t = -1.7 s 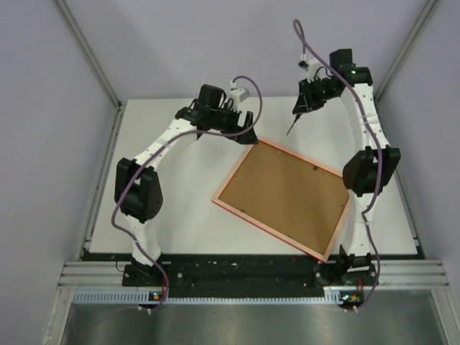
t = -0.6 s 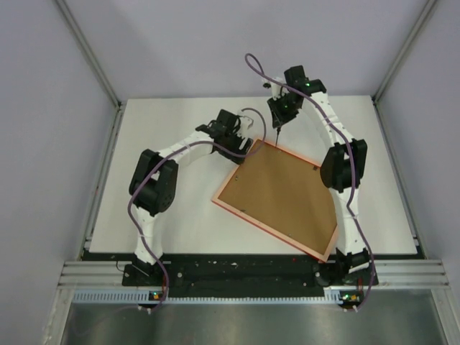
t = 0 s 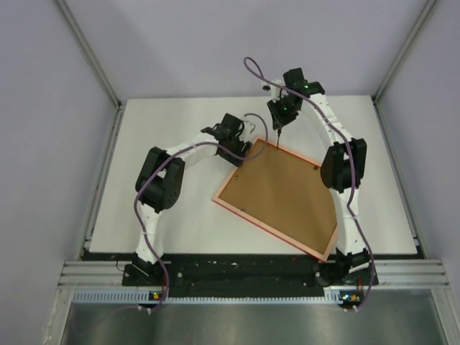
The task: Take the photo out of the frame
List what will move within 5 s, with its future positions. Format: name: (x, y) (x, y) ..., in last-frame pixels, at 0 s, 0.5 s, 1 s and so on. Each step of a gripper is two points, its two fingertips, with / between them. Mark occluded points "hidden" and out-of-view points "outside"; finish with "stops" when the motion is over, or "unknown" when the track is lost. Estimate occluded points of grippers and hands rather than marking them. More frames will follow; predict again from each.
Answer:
robot's right gripper: (275, 128)/(278, 126) (276, 128)/(279, 126) (278, 127)/(281, 125) (279, 127)/(282, 125) (285, 126)/(288, 125) (281, 125)/(285, 124) (279, 123)/(283, 122) (277, 125)/(280, 124) (278, 127)/(282, 125) (279, 127)/(283, 125) (287, 132)/(292, 132)

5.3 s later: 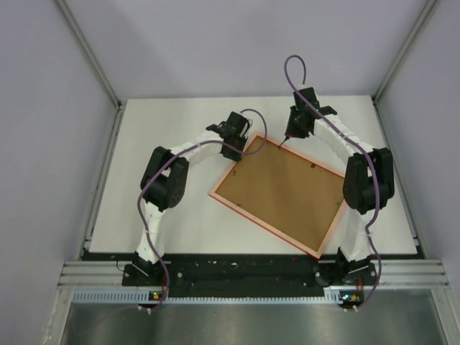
pink picture frame with brown backing: (283, 189) (279, 186) (276, 184) (279, 185) (279, 185) (281, 186) (281, 186) (281, 185) (281, 184) (280, 184) (277, 180)
screwdriver with red handle: (289, 137) (291, 135) (293, 135) (286, 135) (265, 131) (270, 133) (273, 133) (275, 133) (280, 135) (287, 138) (290, 138)
robot's left gripper: (234, 159)/(237, 160) (227, 156)/(230, 157) (224, 158)/(228, 159) (221, 167)/(235, 166) (221, 144)/(238, 145) (228, 150)/(238, 151) (232, 151)/(235, 151) (231, 150)/(234, 150) (231, 150)/(234, 150) (230, 150)/(234, 150) (224, 149)/(228, 149)
robot's right gripper: (289, 134)/(293, 135) (302, 142)/(306, 144) (290, 134)/(294, 135) (283, 133)/(287, 133) (262, 129)/(266, 128) (268, 133)/(272, 132) (270, 132)/(274, 132) (274, 133)/(279, 133) (278, 135)/(282, 135) (282, 139)/(286, 140) (289, 139)/(293, 140)

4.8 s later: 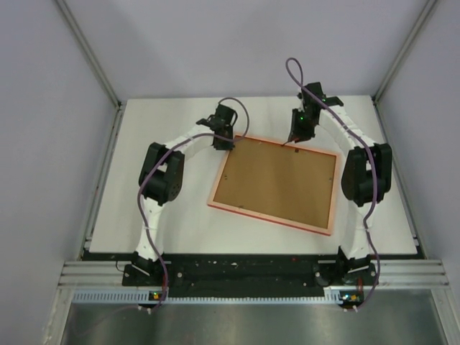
screwdriver with red handle: (294, 139) (284, 136) (273, 133) (270, 132) (275, 135) (278, 138) (280, 141) (283, 143) (289, 145) (295, 147) (294, 164)
robot's left gripper: (226, 149)/(229, 149) (225, 149)/(228, 149) (225, 150)/(228, 150) (225, 151)/(228, 151) (225, 150)/(228, 151) (224, 150)/(228, 151) (226, 151)/(229, 151) (226, 152)/(230, 152) (226, 152)/(229, 152) (222, 150)/(227, 151) (216, 143)/(233, 148)
robot's right gripper: (291, 141)/(295, 141) (273, 130)/(277, 130) (264, 137)/(267, 137) (269, 133)/(273, 133) (273, 136)/(276, 137) (275, 142)/(278, 143) (278, 144)/(281, 146) (278, 147)/(281, 149) (285, 149)/(288, 150) (295, 147)/(299, 147) (298, 173)/(300, 171)

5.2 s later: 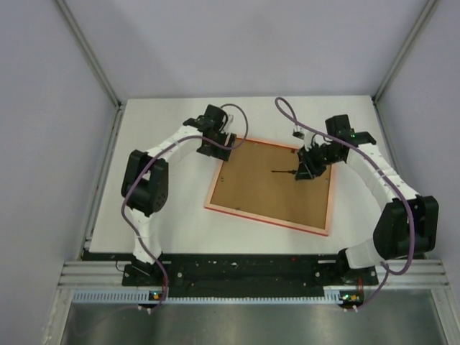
pink picture frame with brown backing: (274, 182) (274, 182) (277, 180) (277, 180) (276, 177) (269, 165) (262, 157) stops
screwdriver with red handle: (293, 172) (280, 187) (283, 178) (286, 171) (290, 164) (301, 149) (317, 136) (340, 132) (342, 132) (335, 133) (321, 136)
robot's left gripper: (210, 155)/(227, 160) (206, 173)/(217, 178) (209, 168)/(222, 176) (216, 173)/(223, 176) (221, 159)/(226, 162) (216, 136)/(221, 141) (206, 113)/(223, 125) (229, 145)/(243, 158) (222, 179)/(231, 189) (214, 190)/(223, 200) (211, 188)/(221, 199)
robot's right gripper: (296, 178)/(299, 175) (286, 191)/(287, 187) (288, 182)/(290, 178) (292, 173)/(294, 169) (294, 169)/(296, 165) (304, 155)/(307, 151) (322, 140)/(326, 137) (342, 138)/(346, 136) (342, 137)/(346, 136) (334, 137)/(338, 136) (325, 140)/(329, 139)

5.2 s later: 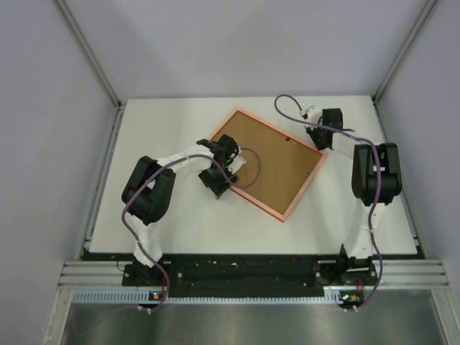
pink picture frame with brown backing: (258, 159) (254, 162) (251, 165) (248, 168) (248, 168) (248, 168) (248, 168) (248, 168) (247, 166) (247, 162) (247, 160)
screwdriver with red handle: (316, 139) (309, 149) (304, 159) (308, 152) (299, 143) (259, 166) (239, 185) (235, 190) (233, 188) (230, 184) (230, 184)
robot's left gripper: (208, 187)/(218, 198) (196, 175)/(209, 186) (186, 162)/(199, 174) (184, 159)/(198, 170) (182, 143)/(199, 153) (182, 141)/(200, 146) (188, 141)/(205, 144) (191, 143)/(205, 146) (195, 146)/(207, 148) (197, 150)/(209, 151) (197, 151)/(209, 153)
robot's right gripper: (317, 144)/(320, 142) (312, 159)/(315, 156) (304, 170)/(307, 167) (310, 162)/(314, 160) (292, 148)/(295, 144) (261, 176)/(262, 173) (244, 190)/(245, 187) (241, 197)/(242, 193) (239, 193)/(240, 189) (235, 188)/(237, 185) (235, 182)/(238, 179)

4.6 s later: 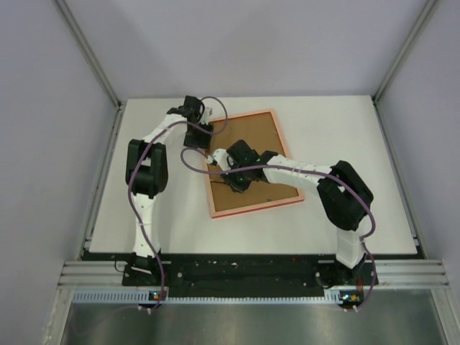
screwdriver with red handle: (229, 183) (230, 184) (231, 184) (229, 184) (228, 183) (229, 185) (226, 186) (224, 185) (225, 184) (226, 181) (234, 167)
robot's right gripper: (234, 188)/(236, 185) (235, 182)/(238, 179) (237, 190)/(240, 187) (231, 190)/(234, 187) (233, 189)/(235, 186) (233, 192)/(235, 189) (231, 193)/(233, 190) (231, 193)/(234, 191) (229, 192)/(233, 190) (225, 191)/(229, 190) (239, 169)/(243, 166)

